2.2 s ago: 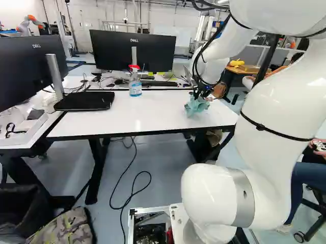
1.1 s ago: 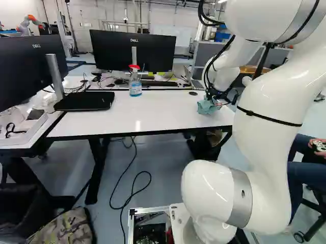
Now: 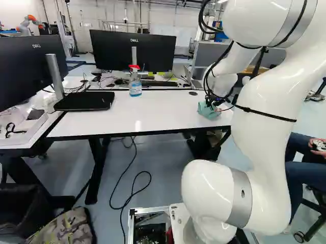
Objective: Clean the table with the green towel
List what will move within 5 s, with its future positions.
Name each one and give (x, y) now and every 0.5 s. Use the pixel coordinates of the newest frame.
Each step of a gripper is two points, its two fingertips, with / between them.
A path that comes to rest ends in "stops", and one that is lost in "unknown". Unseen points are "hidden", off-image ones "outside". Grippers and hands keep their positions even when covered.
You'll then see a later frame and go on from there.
green towel: (209, 110) (209, 110) (209, 110) (210, 109) (213, 111) (215, 115) (212, 118) (208, 116) (208, 114) (207, 111) (211, 111)
robot's right gripper: (208, 107)/(210, 108) (208, 109)/(210, 109) (207, 108)/(210, 109) (210, 107)/(212, 107) (215, 109)/(218, 110) (217, 113)/(219, 114) (214, 116)/(217, 117) (208, 114)/(211, 114) (205, 110)/(207, 110) (207, 107)/(209, 108) (213, 108)/(215, 109)

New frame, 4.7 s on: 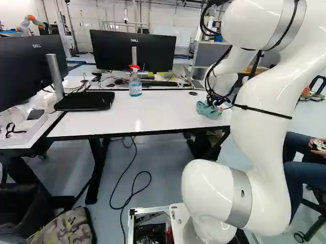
green towel: (208, 110) (212, 113) (216, 115) (214, 118) (209, 118) (204, 116) (202, 112) stops
robot's right gripper: (209, 107)/(212, 108) (214, 110)/(217, 110) (218, 113)/(220, 114) (216, 116)/(219, 117) (210, 116)/(212, 117) (204, 112)/(207, 113) (201, 109)/(204, 109) (207, 108)/(209, 109) (207, 106)/(209, 107) (204, 106)/(206, 107) (200, 107)/(203, 108)

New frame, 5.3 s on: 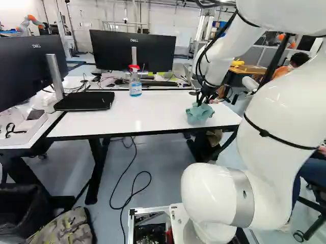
green towel: (199, 113) (200, 114) (206, 112) (212, 113) (216, 115) (217, 117) (217, 118) (217, 118) (217, 118) (212, 116) (210, 117)
robot's right gripper: (199, 108)/(201, 109) (199, 109)/(201, 109) (205, 105)/(208, 106) (212, 107)/(214, 108) (217, 110)/(220, 110) (217, 112)/(220, 112) (217, 116)/(220, 117) (217, 116)/(220, 117) (217, 117)/(220, 117) (211, 114)/(214, 114) (208, 115)/(210, 115)

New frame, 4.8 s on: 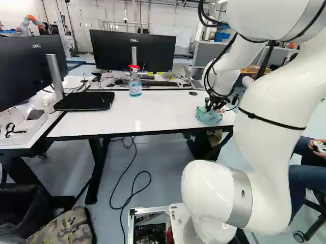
green towel: (208, 116) (212, 119) (218, 120) (219, 119) (214, 117) (211, 118) (213, 120) (217, 119) (218, 117) (216, 116) (213, 116)
robot's right gripper: (207, 113)/(210, 114) (211, 117)/(214, 118) (218, 119)/(221, 119) (220, 116)/(223, 116) (213, 114)/(216, 114) (208, 115)/(210, 115) (213, 117)/(216, 118) (217, 117)/(220, 117) (219, 113)/(221, 114) (215, 110)/(218, 111) (211, 111)/(214, 111)

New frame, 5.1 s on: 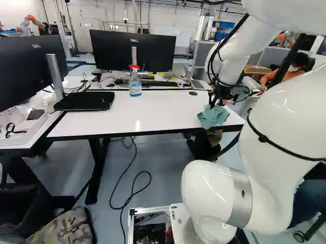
green towel: (213, 116) (206, 112) (198, 109) (190, 107) (181, 106) (174, 104) (165, 103) (156, 103) (151, 104) (150, 109) (150, 109)
robot's right gripper: (211, 111)/(214, 111) (204, 107)/(207, 108) (196, 104)/(199, 104) (188, 102)/(190, 102) (180, 101)/(182, 100) (172, 100)/(174, 100) (163, 99)/(166, 99) (154, 99)/(157, 98) (146, 98)/(149, 98) (142, 98)/(153, 97) (138, 97)/(158, 96)

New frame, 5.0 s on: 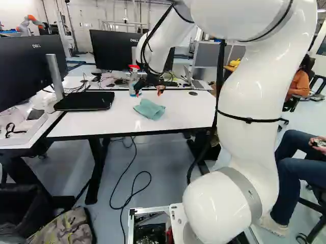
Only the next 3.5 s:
robot's right gripper: (138, 97)/(158, 96) (140, 97)/(159, 96) (144, 98)/(163, 97) (149, 100)/(168, 99) (155, 103)/(175, 102) (160, 106)/(181, 106) (164, 109)/(185, 108) (166, 111)/(188, 110)

